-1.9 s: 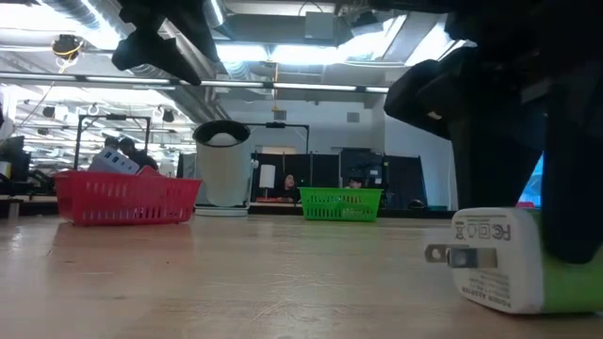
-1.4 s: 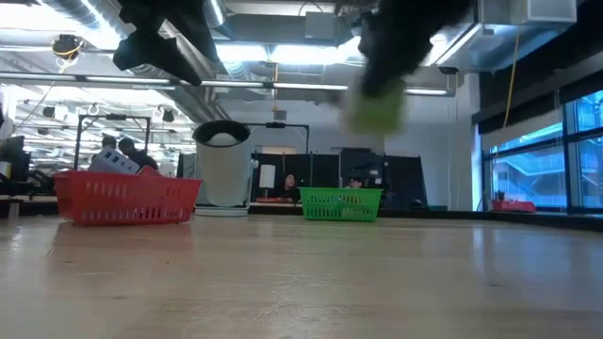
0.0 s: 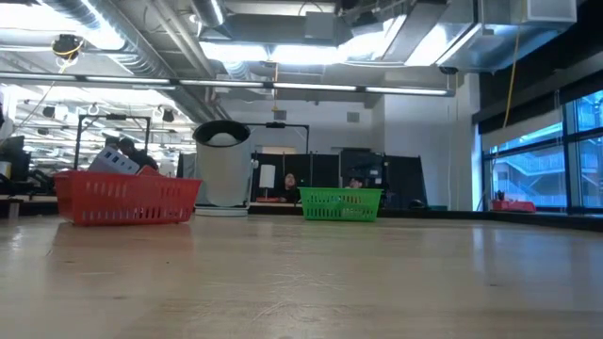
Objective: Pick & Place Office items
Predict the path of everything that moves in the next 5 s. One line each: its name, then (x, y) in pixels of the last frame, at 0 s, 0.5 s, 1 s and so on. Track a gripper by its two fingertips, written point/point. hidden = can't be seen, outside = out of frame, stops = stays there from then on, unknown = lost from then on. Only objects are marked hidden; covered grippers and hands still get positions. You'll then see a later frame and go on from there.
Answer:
white and green power adapter: hidden hidden hidden hidden hidden hidden hidden hidden (252, 48) (172, 132) (151, 171)
robot's left gripper: outside outside outside outside outside outside outside outside (250, 37)/(259, 37) (180, 124)/(179, 123) (159, 162)/(152, 165)
robot's right gripper: outside outside outside outside outside outside outside outside outside/(373, 2) outside/(386, 19) outside/(389, 21)

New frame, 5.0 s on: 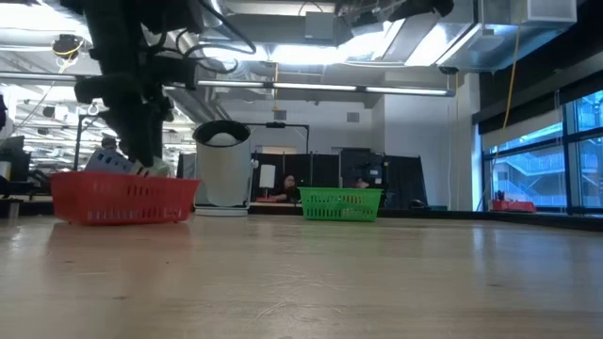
robot's left gripper: (159, 162)/(152, 165) (162, 163)/(153, 166) (201, 121)/(191, 122) (242, 77)/(240, 70) (195, 19)/(192, 1) (149, 11)/outside outside outside (153, 13)/outside (159, 66)/(164, 44) (167, 74)/(171, 52)
robot's right gripper: outside/(389, 21) outside/(389, 21) outside/(388, 20) outside/(381, 16) (388, 2)/(396, 28) (403, 36)/(412, 65) (418, 39)/(418, 77) (427, 77)/(429, 114) (428, 100)/(435, 134) (433, 131)/(443, 164) (436, 146)/(450, 175)

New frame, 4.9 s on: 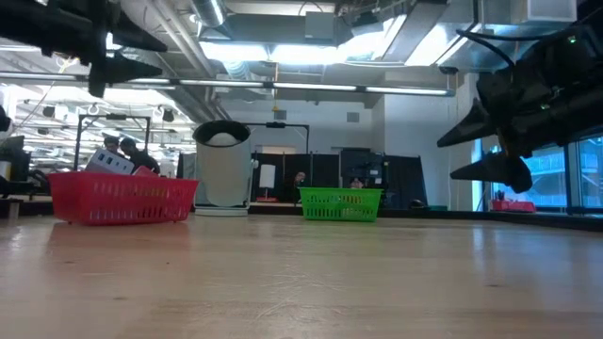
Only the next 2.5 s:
robot's left gripper: (162, 72)/(167, 50) (167, 92)/(172, 73) (171, 95)/(172, 77) (169, 109)/(171, 95) stops

